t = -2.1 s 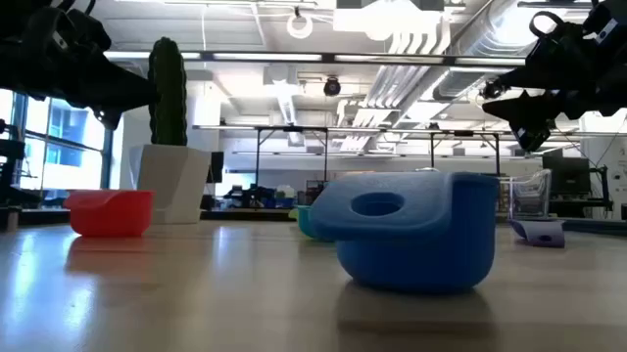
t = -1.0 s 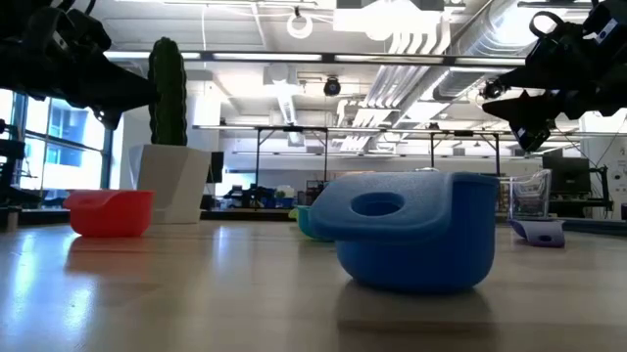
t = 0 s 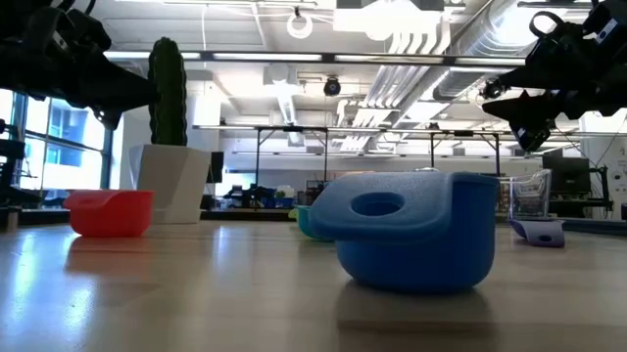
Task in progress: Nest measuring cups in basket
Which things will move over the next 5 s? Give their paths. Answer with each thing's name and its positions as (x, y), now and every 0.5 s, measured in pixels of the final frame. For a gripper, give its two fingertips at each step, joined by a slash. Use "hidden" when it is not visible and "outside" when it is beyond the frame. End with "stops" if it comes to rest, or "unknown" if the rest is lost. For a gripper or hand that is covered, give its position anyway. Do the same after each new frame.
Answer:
robot's left gripper: (162, 96)/(158, 89) (162, 96)/(158, 89) (162, 96)/(158, 89) (162, 96)/(158, 89) (167, 74)/(165, 64) (168, 65)/(167, 55) (166, 45)/(164, 33) (152, 3)/outside outside (127, 72)/(133, 63) (120, 124)/(127, 120)

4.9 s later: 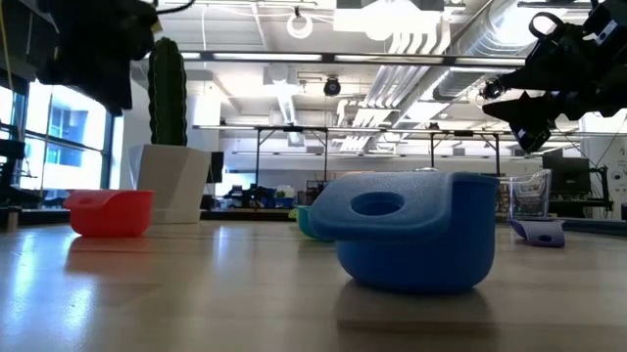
red measuring cup: (110, 213) (110, 213) (110, 213) (110, 213) (111, 213) (99, 195) (86, 176) hidden hidden hidden hidden
robot's left gripper: (123, 116)/(130, 111) (108, 151)/(115, 150) (100, 173)/(107, 174) (97, 188)/(103, 190) (102, 203)/(107, 206) (108, 206)/(108, 206) (70, 160)/(70, 160) outside outside outside outside

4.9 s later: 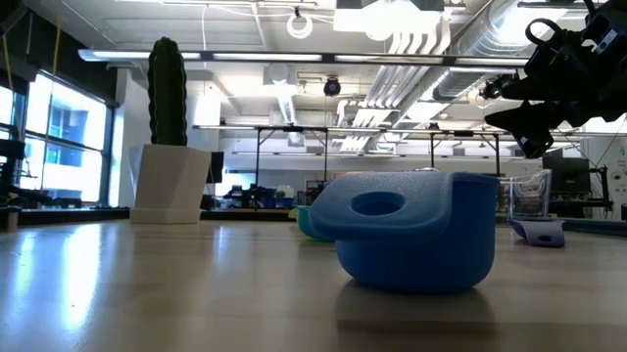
robot's right gripper: (499, 98)/(485, 122) (499, 98)/(485, 122) (499, 98)/(485, 122) (498, 98)/(484, 122) (491, 95)/(487, 127) (478, 68)/(478, 100) outside outside outside (415, 27)/(453, 77) (418, 149)/(468, 187)

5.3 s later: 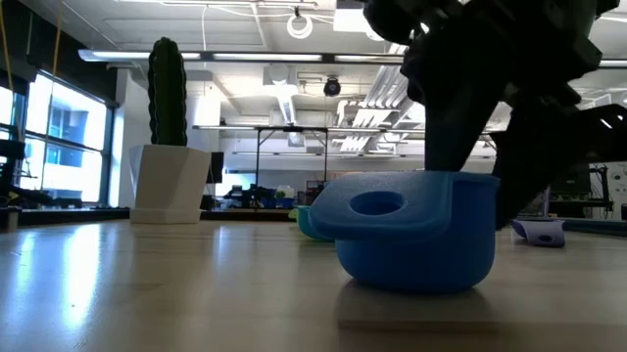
red measuring cup: hidden hidden hidden hidden hidden hidden hidden hidden (21, 196) (47, 198) (49, 198)
blue measuring cup: (409, 232) (438, 230) (376, 151) (314, 73) (278, 28) (280, 35) (281, 36) (283, 38) (286, 44) (297, 50) hidden
orange measuring cup: hidden hidden hidden hidden hidden hidden hidden hidden (24, 210) (50, 215) (53, 215)
robot's right gripper: (434, 196)/(485, 227) (462, 230)/(473, 237) (430, 200)/(432, 202) (314, 66)/(315, 67) (304, 65)/(305, 66) (303, 68)/(304, 69) (304, 68)/(305, 69) (305, 72)/(306, 73) (306, 82)/(306, 83) (321, 96)/(322, 96) (332, 68)/(333, 69)

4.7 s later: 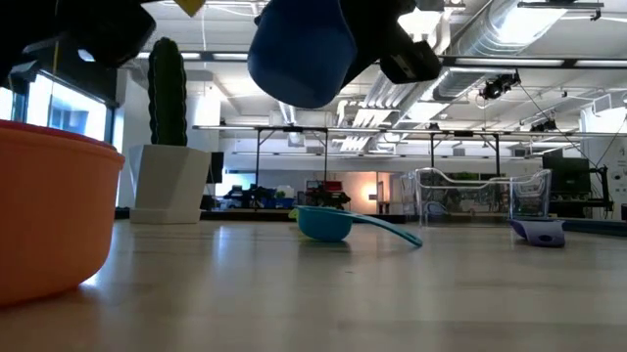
blue measuring cup: (302, 51) hidden hidden hidden hidden hidden (39, 5) (51, 47) (58, 74) (61, 91) (60, 138)
robot's left gripper: outside (27, 82)/(28, 76) (37, 44)/(37, 37) (37, 31)/(40, 24) (10, 34)/(8, 25) (8, 40)/(5, 33) stops
robot's right gripper: (326, 90)/(326, 91) (298, 25)/(299, 26) outside outside outside outside outside/(83, 0) (105, 77)/(106, 77) (122, 117)/(130, 122) (119, 117)/(130, 123) (103, 109)/(147, 134)

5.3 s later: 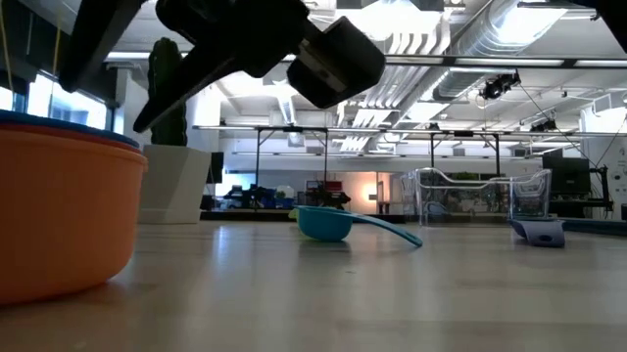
robot's right gripper: (76, 79)/(136, 116) (21, 14)/(115, 75) outside/(87, 140) outside/(25, 169) outside/(3, 157) outside/(3, 162) outside/(84, 155) (251, 90)/(318, 122) (530, 88)/(557, 95) (510, 41)/(527, 49) (598, 47)/(615, 53)

